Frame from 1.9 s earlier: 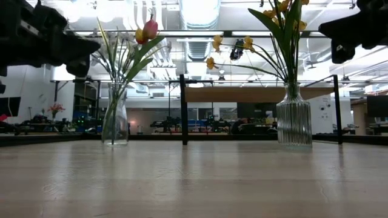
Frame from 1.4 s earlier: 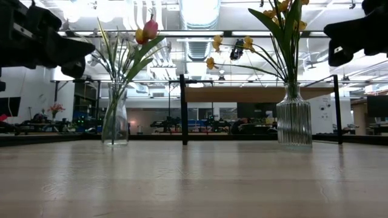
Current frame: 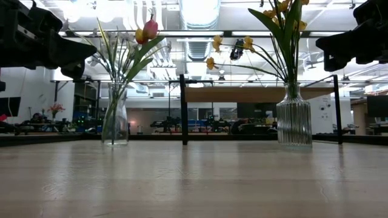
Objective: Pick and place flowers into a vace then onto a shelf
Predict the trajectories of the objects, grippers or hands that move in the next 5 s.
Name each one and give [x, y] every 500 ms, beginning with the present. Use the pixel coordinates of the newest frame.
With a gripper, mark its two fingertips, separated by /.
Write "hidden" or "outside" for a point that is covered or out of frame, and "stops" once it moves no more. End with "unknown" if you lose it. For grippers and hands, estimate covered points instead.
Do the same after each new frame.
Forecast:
ribbed glass vase with yellow flowers: [294, 114] [294, 114] [294, 114] [294, 114] [294, 114] [294, 114] [294, 114] [294, 114] [294, 114] [272, 69] [275, 58]
robot's right gripper: [317, 43]/[317, 43] [317, 43]/[317, 43] [316, 43]/[316, 43] [317, 56]/[309, 61] [305, 75]/[295, 84] [294, 82]/[289, 90] [287, 89]/[284, 95] [285, 87]/[283, 92] [285, 88]/[284, 91] [265, 34]/[265, 38] [271, 18]/[274, 20]

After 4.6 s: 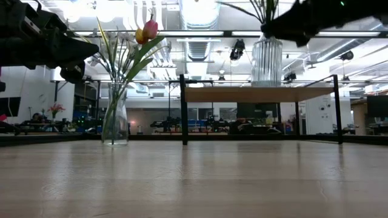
ribbed glass vase with yellow flowers: [267, 58] [277, 58] [284, 63] [284, 71] stops
robot's left gripper: [97, 55]/[97, 55] [97, 55]/[97, 55] [97, 55]/[97, 55] [97, 55]/[97, 55] [97, 55]/[97, 55] [97, 55]/[97, 55] [97, 55]/[97, 55] [97, 55]/[97, 55] [97, 56]/[97, 55] [104, 72]/[100, 64] [96, 73]/[94, 63]
robot's right gripper: [263, 30]/[263, 33] [275, 23]/[278, 25] [279, 49]/[283, 50] [278, 56]/[282, 58] [276, 56]/[283, 58] [281, 47]/[290, 52] [294, 21]/[287, 35] [304, 44]/[295, 52] [311, 43]/[300, 50] stops

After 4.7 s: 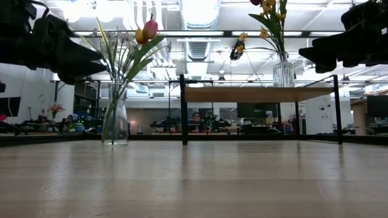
smooth glass vase with tulips: [116, 113] [116, 113] [116, 113] [116, 113] [116, 113] [117, 113] [117, 113] [123, 100] [140, 64] [172, 43] [197, 50]
robot's left gripper: [105, 73]/[101, 65] [97, 70]/[95, 59] [95, 97]/[95, 92] [100, 101]/[101, 97] [108, 101]/[110, 100] [120, 98]/[125, 97] [122, 107]/[127, 110] [125, 101]/[129, 101] [139, 52]/[144, 48] [168, 29]/[175, 25] [201, 41]/[208, 37]

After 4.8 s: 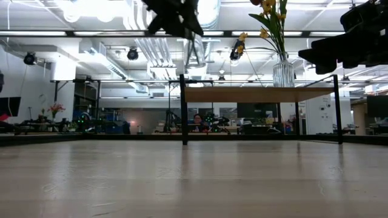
smooth glass vase with tulips: [194, 47] [201, 56] [207, 64] [205, 67] stops
robot's left gripper: [190, 36]/[198, 33] [206, 55]/[214, 53] [204, 60]/[212, 58] [202, 65]/[210, 63] [199, 63]/[212, 60] [191, 52]/[203, 48] [166, 32]/[166, 26] [113, 27]/[113, 26] [102, 39]/[102, 39] [91, 47]/[91, 47] [88, 51]/[88, 51]

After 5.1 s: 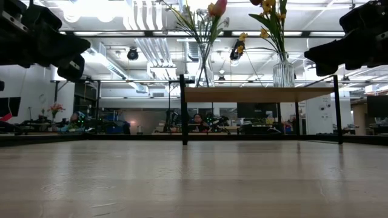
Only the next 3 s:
robot's left gripper: [88, 51]/[88, 51] [89, 56]/[89, 56] [89, 66]/[89, 66] [89, 73]/[89, 73] stops

